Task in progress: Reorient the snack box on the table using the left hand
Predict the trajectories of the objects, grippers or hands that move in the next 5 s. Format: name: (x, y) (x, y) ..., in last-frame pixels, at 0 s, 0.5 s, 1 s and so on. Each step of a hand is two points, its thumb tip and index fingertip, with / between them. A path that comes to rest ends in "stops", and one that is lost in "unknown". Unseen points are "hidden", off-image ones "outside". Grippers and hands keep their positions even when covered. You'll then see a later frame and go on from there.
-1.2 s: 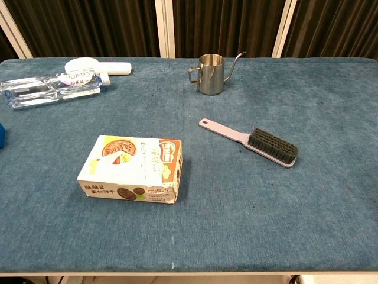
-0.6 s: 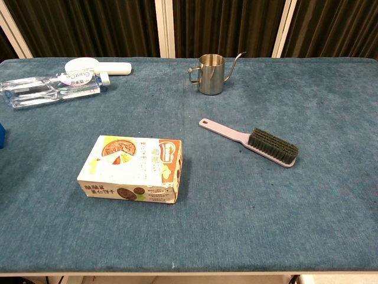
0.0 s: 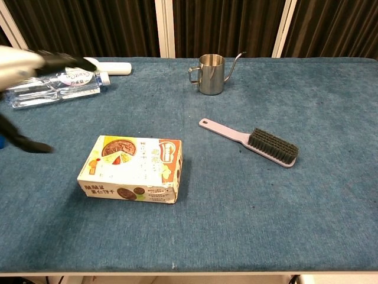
white, yellow and red snack box: (132, 169) (132, 169) (132, 169) (132, 168) (132, 169) (150, 144) (167, 106) (161, 98) (148, 103) (139, 101) (137, 101)
white robot hand with black fingers: (52, 150)/(96, 69) (139, 195)/(178, 123) (161, 197)/(190, 129) (158, 200)/(186, 139) (157, 202)/(184, 147) (178, 167)/(196, 115) (188, 109)/(192, 60) (174, 97)/(176, 50) (155, 110)/(158, 54) (138, 113)/(144, 47) (129, 108)/(144, 39)

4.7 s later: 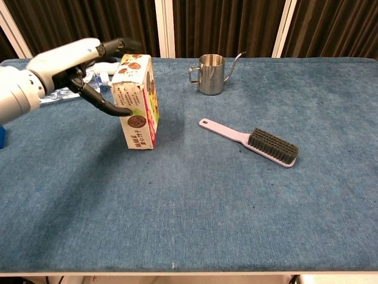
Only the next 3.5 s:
white, yellow and red snack box: (137, 101) (137, 101) (137, 101) (138, 104) (165, 86) (166, 104) (165, 120) (161, 127)
white robot hand with black fingers: (132, 112)/(141, 46) (127, 105)/(147, 34) (138, 105)/(157, 43) (145, 107)/(156, 66) (162, 78)/(165, 40) (157, 104)/(161, 61) (145, 134)/(153, 88) (128, 139)/(139, 83)

